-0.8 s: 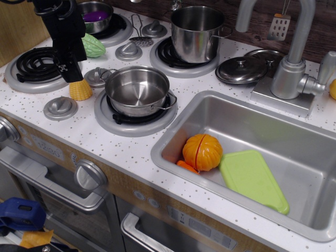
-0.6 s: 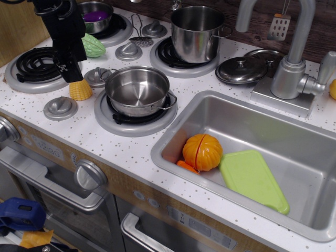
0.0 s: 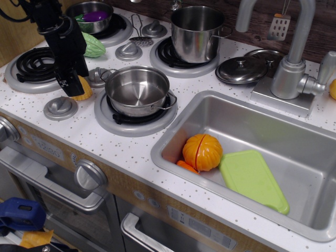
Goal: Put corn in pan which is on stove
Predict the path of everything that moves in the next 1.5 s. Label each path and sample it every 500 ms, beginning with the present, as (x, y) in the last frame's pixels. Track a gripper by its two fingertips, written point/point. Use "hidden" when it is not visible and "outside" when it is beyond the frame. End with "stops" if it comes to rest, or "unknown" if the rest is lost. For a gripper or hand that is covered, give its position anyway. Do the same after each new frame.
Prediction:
yellow toy corn: (80, 88) (83, 84) (96, 71) (108, 57)
black robot gripper: (77, 95)/(81, 76) (81, 90)/(84, 77) (95, 76)/(96, 64) (110, 62)/(108, 51)

